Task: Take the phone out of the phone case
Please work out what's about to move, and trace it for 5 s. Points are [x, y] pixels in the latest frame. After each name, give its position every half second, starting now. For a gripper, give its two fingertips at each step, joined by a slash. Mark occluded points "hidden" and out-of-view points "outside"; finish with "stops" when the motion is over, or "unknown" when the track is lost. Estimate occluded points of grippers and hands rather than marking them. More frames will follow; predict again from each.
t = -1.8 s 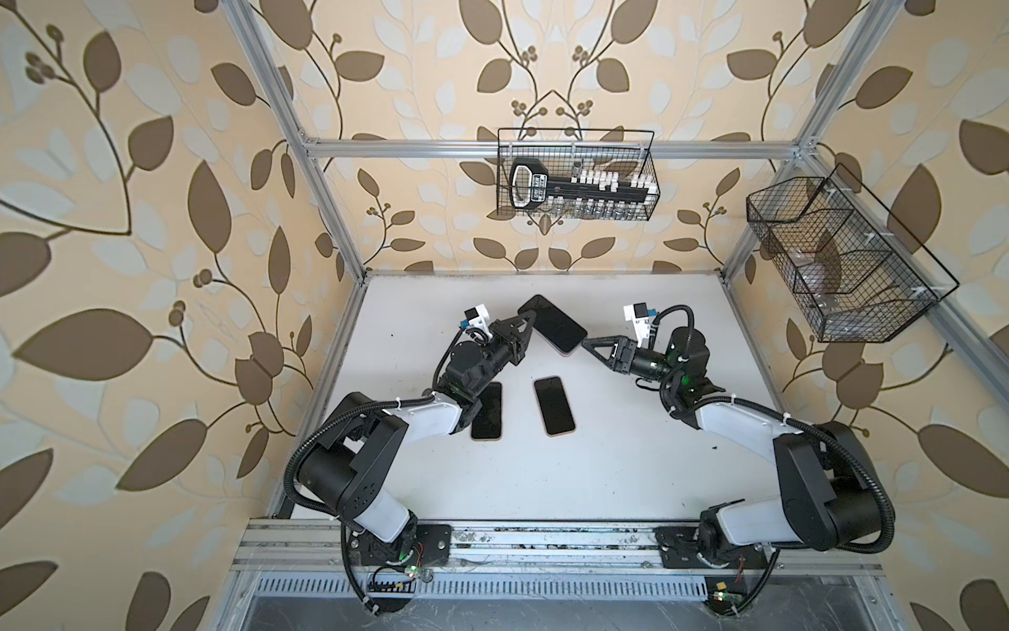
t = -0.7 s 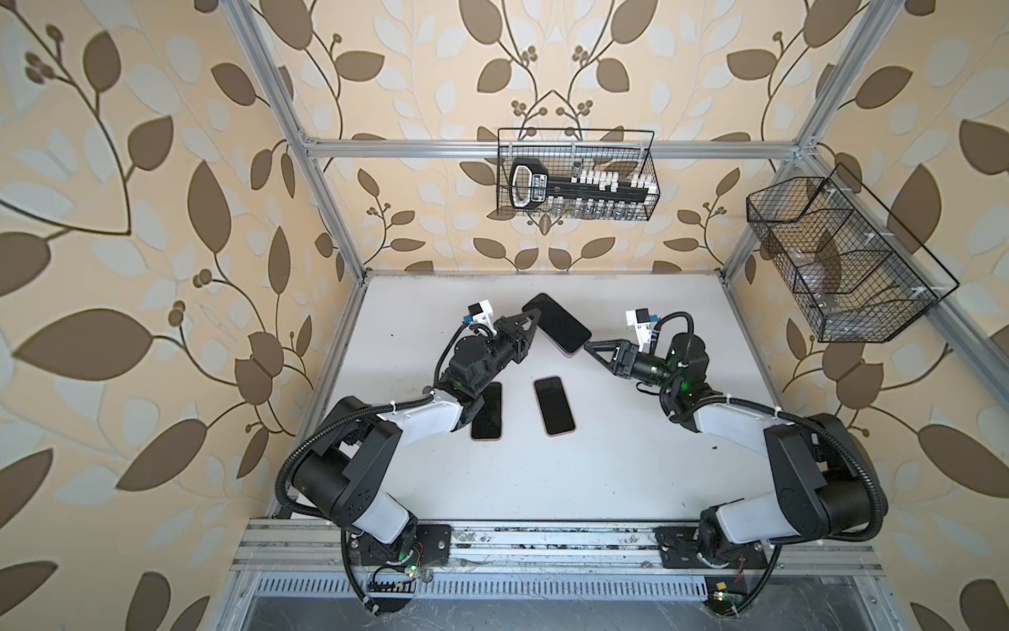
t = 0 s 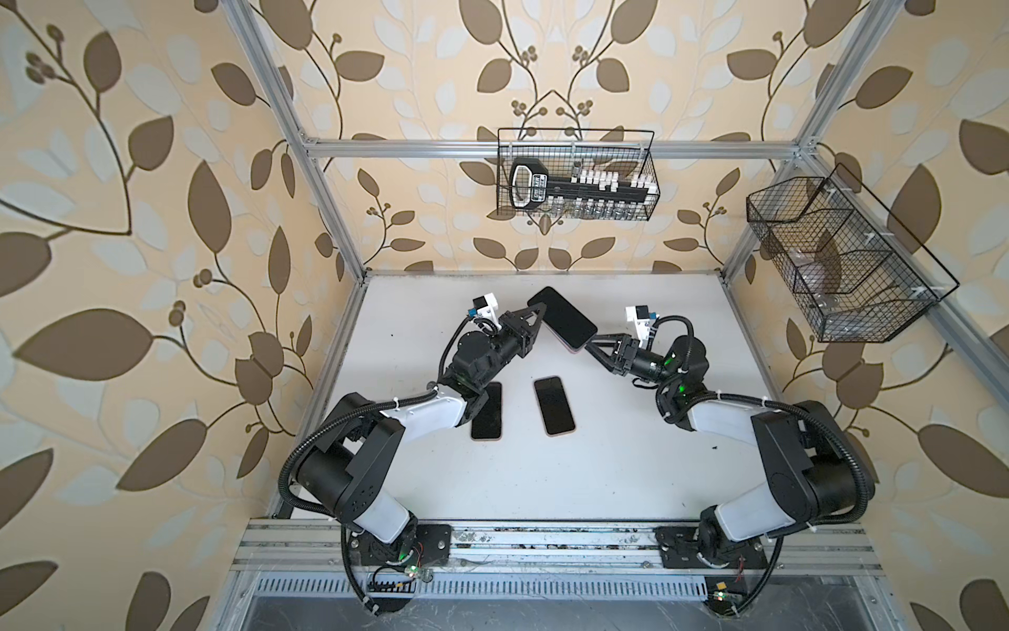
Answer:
robot's left gripper: [544, 309]/[545, 306] [550, 311]/[550, 309] [551, 315]/[551, 312] [551, 320]/[553, 312] [551, 321]/[554, 307] [551, 326]/[554, 307] [550, 333]/[557, 310] [569, 353]/[578, 326] stops

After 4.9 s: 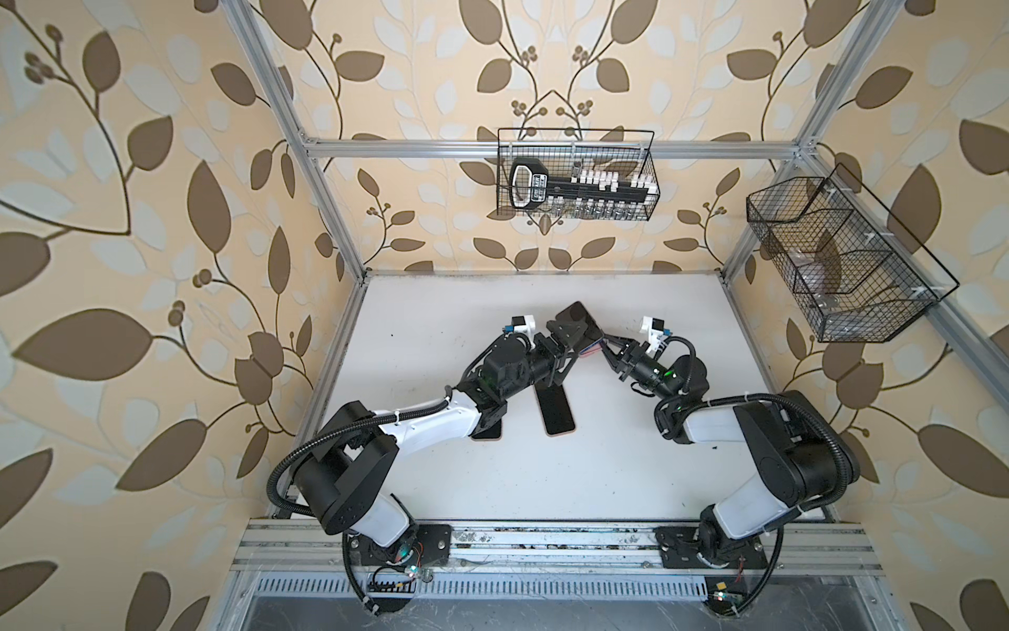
pink phone case: [577, 331] [576, 332] [575, 334] [573, 335] [573, 335] [574, 333] [579, 334] [589, 337] [599, 340] [621, 343] [643, 344]
robot's left gripper: [577, 354]/[585, 326] [577, 352]/[586, 323] [577, 349]/[587, 322] [579, 347]/[586, 331] [581, 342]/[583, 337] [582, 343]/[583, 340] [585, 342]/[586, 339] [595, 343]/[596, 340] [602, 336]/[603, 333] [601, 344]/[602, 342] [593, 341]/[595, 339]
robot's right gripper: [597, 336]/[596, 337] [597, 337]/[597, 339] [593, 341]/[593, 343] [590, 343]/[590, 344] [589, 343]/[589, 345] [591, 342]/[591, 343] [596, 341]/[595, 342] [604, 345]/[604, 346] [616, 347]/[616, 348] [638, 348]/[639, 350] [655, 354]/[656, 356]

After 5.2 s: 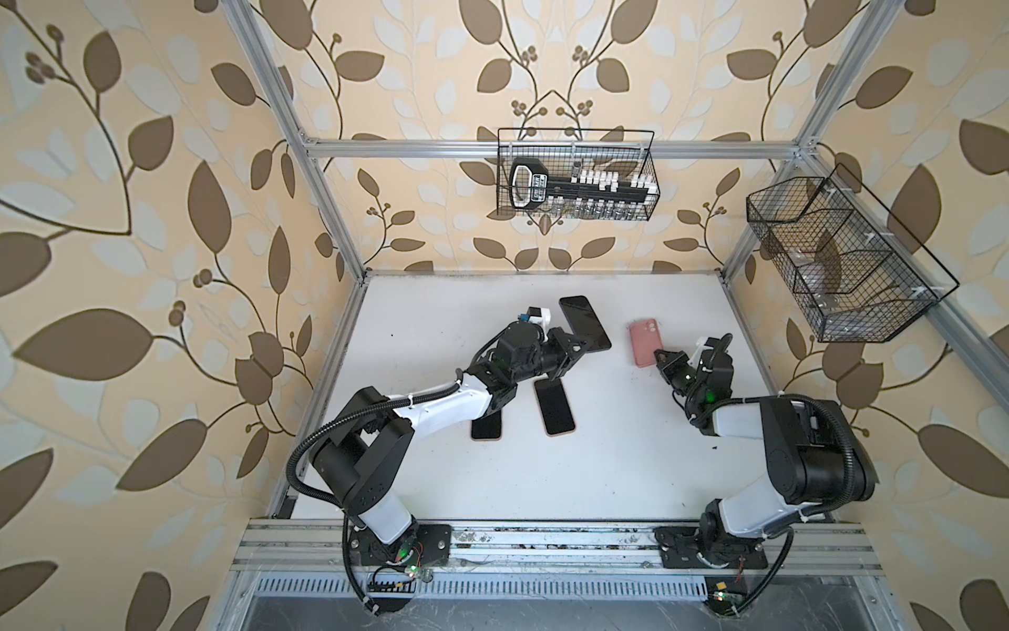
black phone: [585, 323] [582, 321] [585, 320] [589, 329] [602, 336] [615, 342] stops
robot's left gripper: [589, 343]/[590, 341] [586, 333]/[588, 331] [587, 336]/[588, 334] [589, 347]/[591, 346] [604, 351]/[606, 350] [616, 358]/[618, 356] [620, 359]/[621, 357] [616, 361]/[621, 358] [613, 360]/[625, 353] [601, 360]/[627, 348] [570, 347]/[603, 337]
robot's right gripper: [658, 352]/[659, 354] [663, 349]/[666, 353] [664, 350]/[675, 366] [673, 341]/[691, 358] [658, 344]/[689, 357] [653, 354]/[683, 365] [655, 355]/[683, 364] [658, 357]/[684, 369] [657, 360]/[683, 372] [660, 361]/[687, 373] [630, 362]/[663, 366]

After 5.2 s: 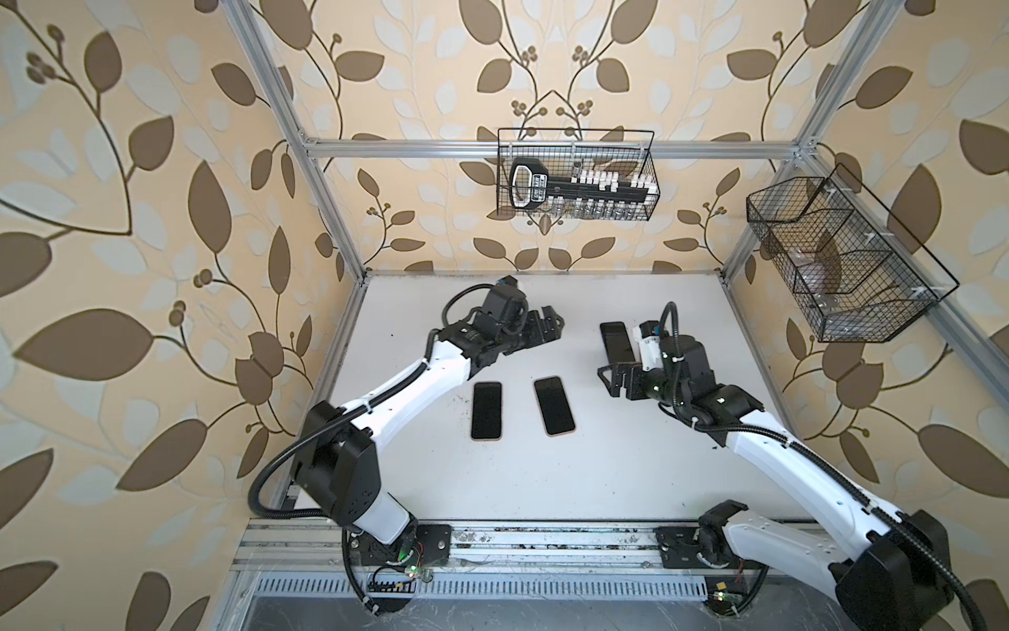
robot's left gripper: [527, 335]/[561, 323] [444, 345]/[480, 329] [447, 353]/[481, 337] [447, 358]/[481, 342] [449, 359]/[482, 342] [452, 361]/[484, 342] [454, 364]/[484, 344] [454, 369]/[485, 349] [471, 387]/[498, 363] [509, 392]/[534, 370] [531, 378]/[547, 362]
robot's right gripper: [600, 372]/[635, 369] [544, 399]/[581, 391] [538, 412]/[574, 403] [538, 417]/[573, 407] [537, 416]/[571, 406] [541, 415]/[573, 406] [542, 416]/[573, 406] [543, 414]/[569, 406] [549, 408]/[574, 401] [549, 395]/[574, 389] [546, 395]/[570, 389]

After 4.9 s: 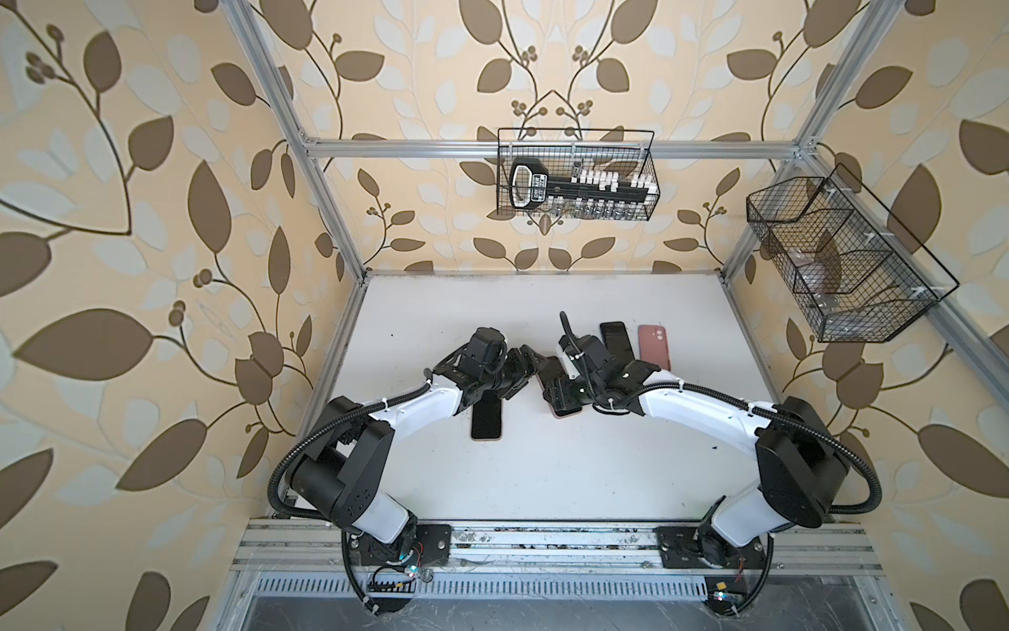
black phone in pale pink case: [560, 386] [561, 388] [563, 385] [564, 378] [570, 355] [583, 333] [590, 335] [590, 332] stops
robot's left gripper: [528, 380]/[547, 362] [541, 374]/[551, 364] [549, 370]/[552, 368] [550, 368]/[553, 365] [554, 336]/[556, 333] [569, 322]/[570, 320] stops
robot's right gripper: [546, 394]/[571, 389] [547, 396]/[571, 391] [551, 392]/[574, 389] [556, 380]/[581, 376] [597, 373]/[614, 378] [605, 373]/[610, 378] [595, 368]/[599, 373] [590, 363]/[593, 367] [589, 360]/[591, 363] stops

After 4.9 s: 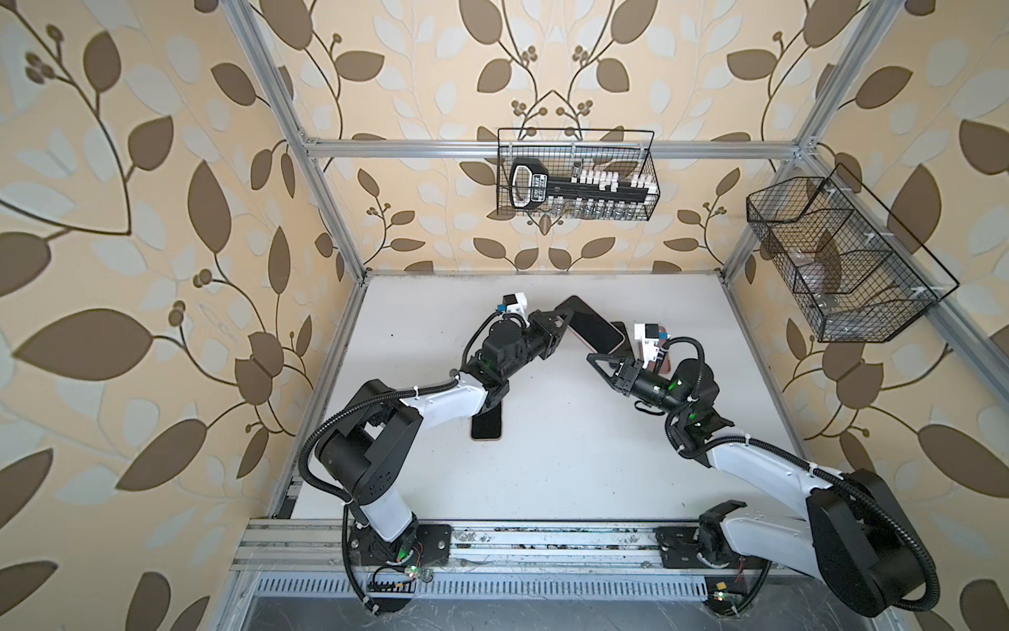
black phone in pale pink case: [590, 325] [590, 327] [591, 330] [593, 330] [593, 331] [590, 333] [568, 328] stops
robot's right gripper: [589, 357]/[590, 358] [591, 356]/[591, 356] [592, 361]/[592, 360] [594, 361]/[595, 361] [594, 361]/[598, 361] [597, 364]/[604, 361] [609, 350]/[618, 343] [605, 366]/[613, 357] [577, 387]/[582, 376] [568, 383]/[571, 374] [569, 376]/[571, 370]

